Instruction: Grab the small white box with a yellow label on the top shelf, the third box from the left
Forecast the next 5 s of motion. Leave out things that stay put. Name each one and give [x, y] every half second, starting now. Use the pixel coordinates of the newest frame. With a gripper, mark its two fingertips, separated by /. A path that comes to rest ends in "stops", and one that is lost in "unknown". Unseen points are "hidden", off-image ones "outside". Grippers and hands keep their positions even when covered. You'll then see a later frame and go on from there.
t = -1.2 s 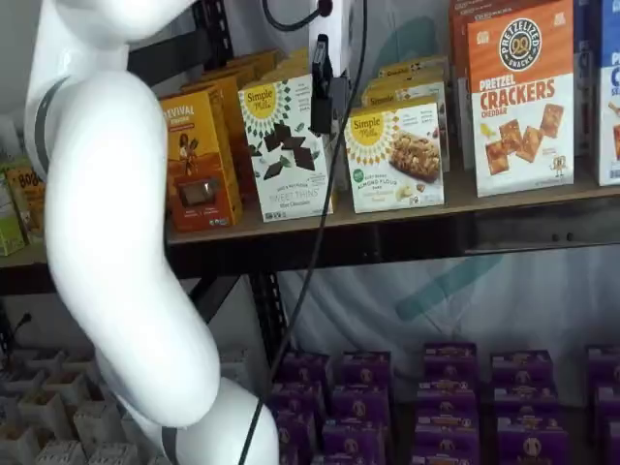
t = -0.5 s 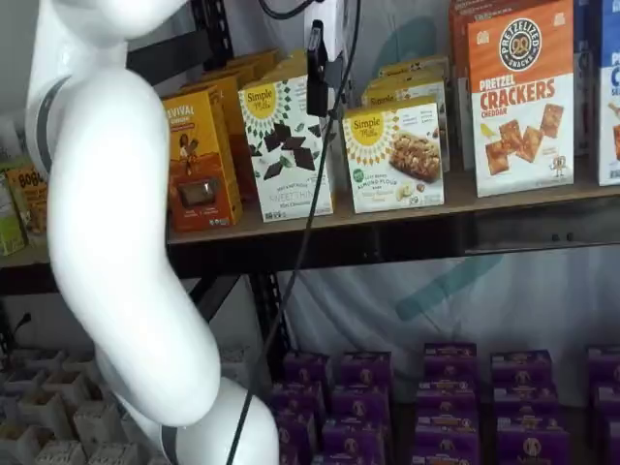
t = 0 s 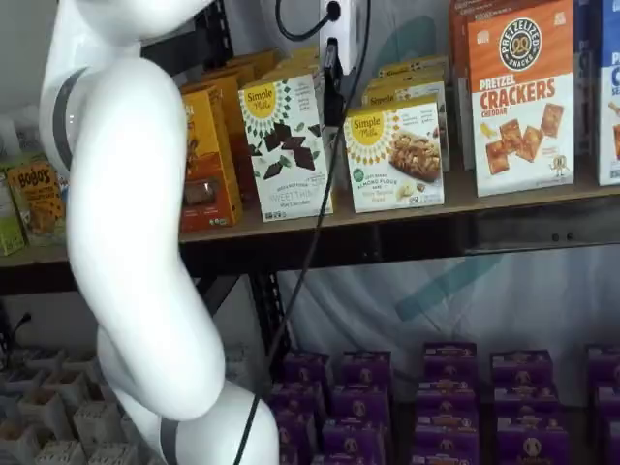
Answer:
white and yellow almond flour bar box: [393, 154] [393, 154] [393, 154] [393, 154] [393, 154] [393, 154] [393, 154] [393, 155] [393, 157] [392, 163] [386, 171]
gripper: [333, 123]/[345, 97] [349, 132]/[359, 109] [357, 139]/[367, 119] [360, 142]/[369, 123] [359, 144]/[368, 124] [359, 143]/[366, 127] [358, 143]/[364, 129] [359, 143]/[365, 131] [360, 141]/[364, 133] [361, 141]/[365, 133] [353, 146]/[357, 139]

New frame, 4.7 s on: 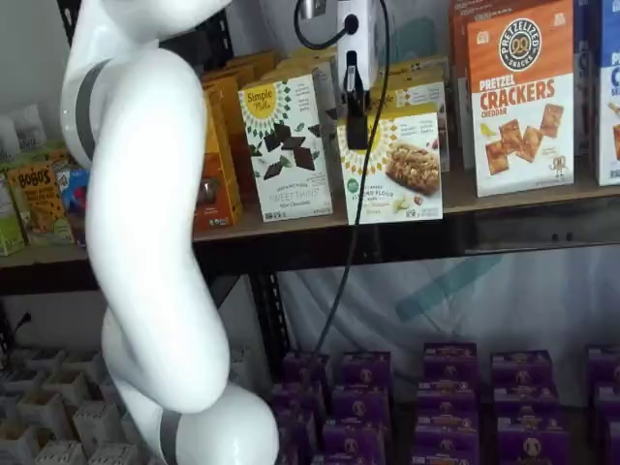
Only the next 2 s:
white and yellow almond flour bar box: [390, 166] [384, 174] [377, 182] [371, 193] [359, 205]
gripper: [359, 143]/[363, 135] [352, 145]/[356, 138] [346, 148]/[351, 141] [340, 157]/[346, 149] [328, 166]/[335, 158]

